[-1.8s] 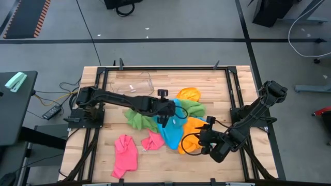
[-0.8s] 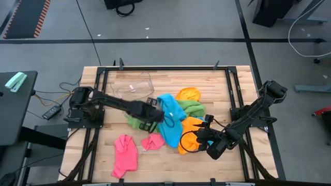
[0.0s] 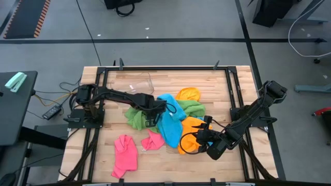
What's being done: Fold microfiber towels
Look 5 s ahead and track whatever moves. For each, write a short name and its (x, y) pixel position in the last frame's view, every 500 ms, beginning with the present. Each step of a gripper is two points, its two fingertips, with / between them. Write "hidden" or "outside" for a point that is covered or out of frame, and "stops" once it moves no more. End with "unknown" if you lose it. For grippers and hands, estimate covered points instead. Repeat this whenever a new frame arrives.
turquoise microfiber towel: (170, 120) (170, 120) (170, 120) (170, 120) (169, 120) (166, 122) (163, 126) (162, 128) stops
robot's left gripper: (153, 113)/(153, 116) (151, 111)/(151, 113) (151, 110)/(152, 114) (154, 114)/(154, 114) (149, 124)/(149, 124) (143, 150)/(143, 150) (144, 157)/(144, 157) (148, 157)/(148, 160) (149, 156)/(146, 160) (146, 153)/(141, 156) (150, 158)/(144, 161)
robot's right gripper: (191, 132)/(192, 127) (191, 132)/(192, 127) (191, 132)/(192, 127) (191, 132)/(192, 127) (191, 132)/(192, 127) (191, 136)/(192, 130) (190, 140)/(191, 134) (192, 140)/(192, 134) (192, 140)/(191, 134) (188, 133)/(189, 128) (187, 141)/(187, 135)

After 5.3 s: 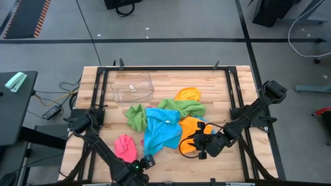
robot's right gripper: (188, 143)/(188, 137) (186, 142)/(186, 136) (186, 142)/(186, 136) (184, 152)/(183, 146) (177, 153)/(175, 147) (177, 151)/(175, 147) (176, 149)/(176, 148) (178, 147)/(178, 146) (180, 151)/(180, 149) (179, 150)/(177, 146) (179, 149)/(178, 147)

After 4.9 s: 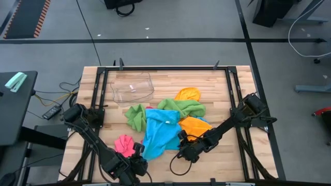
robot's left gripper: (145, 161)/(144, 162) (145, 161)/(144, 162) (147, 156)/(147, 156) (153, 145)/(153, 146) (153, 144)/(152, 144) (151, 140)/(151, 141) (150, 141)/(150, 141) (150, 142)/(150, 142) (153, 145)/(152, 145) stops
robot's right gripper: (179, 149)/(178, 146) (178, 149)/(178, 147) (187, 146)/(187, 145) (191, 149)/(191, 147) (183, 158)/(181, 152) (177, 158)/(174, 152) (180, 153)/(179, 150) (181, 153)/(180, 151) (185, 152)/(184, 152) (187, 148)/(187, 148) (190, 149)/(190, 147)

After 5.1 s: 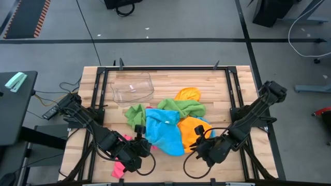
robot's right gripper: (191, 149)/(190, 147) (191, 150)/(190, 146) (188, 155)/(187, 154) (196, 164)/(195, 163) (197, 154)/(196, 153) (203, 136)/(203, 136) (204, 137)/(203, 135) (204, 136)/(204, 136) (207, 142)/(207, 142) (206, 145)/(205, 144) (195, 154)/(193, 150)

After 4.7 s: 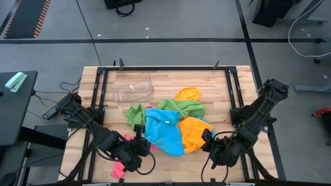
robot's right gripper: (203, 150)/(201, 148) (189, 156)/(187, 152) (183, 158)/(181, 155) (181, 155)/(179, 152) (180, 153)/(178, 150) (181, 153)/(179, 150) (180, 152)/(179, 151) (181, 151)/(180, 150) (181, 153)/(181, 152) (182, 155)/(181, 153) (181, 158)/(178, 153)

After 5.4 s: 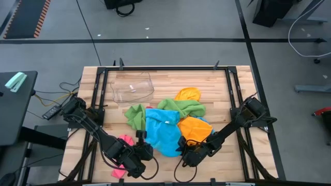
turquoise microfiber towel: (163, 132) (163, 132) (163, 132) (163, 132) (164, 133) (165, 135) (168, 138) (174, 144) (177, 147) (176, 145) (175, 142)
robot's left gripper: (152, 148)/(152, 148) (152, 148)/(152, 148) (152, 149)/(152, 150) (152, 149)/(152, 150) (152, 149)/(152, 150) (152, 155)/(152, 156) (155, 157)/(155, 158) (167, 162)/(167, 162) (171, 168)/(171, 168) (171, 155)/(171, 155) (170, 136)/(170, 137)
robot's right gripper: (179, 154)/(176, 150) (175, 152)/(173, 149) (177, 151)/(176, 150) (177, 151)/(176, 150) (176, 151)/(176, 151) (179, 156)/(179, 156) (185, 152)/(185, 152) (193, 165)/(193, 165) (196, 167)/(196, 167) (196, 157)/(196, 157) (193, 140)/(193, 140)

